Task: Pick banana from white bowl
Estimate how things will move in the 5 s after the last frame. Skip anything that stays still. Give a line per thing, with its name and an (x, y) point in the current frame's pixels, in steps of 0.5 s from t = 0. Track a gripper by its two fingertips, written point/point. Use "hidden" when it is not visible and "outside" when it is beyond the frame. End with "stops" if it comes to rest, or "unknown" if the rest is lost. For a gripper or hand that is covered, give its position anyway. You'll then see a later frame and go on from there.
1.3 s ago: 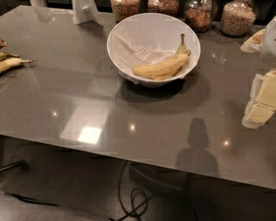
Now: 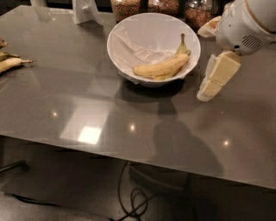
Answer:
spotted yellow banana: (162, 68) (162, 68) (162, 68) (162, 68) (162, 68) (162, 68) (162, 68) (162, 68) (164, 65) (166, 62) (168, 58)
robot gripper: (203, 98)/(199, 33) (193, 90)/(191, 27) (184, 82)/(182, 21) (175, 75)/(173, 21) (166, 69)/(163, 30) (161, 68)/(157, 40) (163, 78)/(158, 49) (166, 78)/(163, 56) (169, 75)/(166, 56) (172, 70)/(169, 53) (175, 65)/(172, 50)

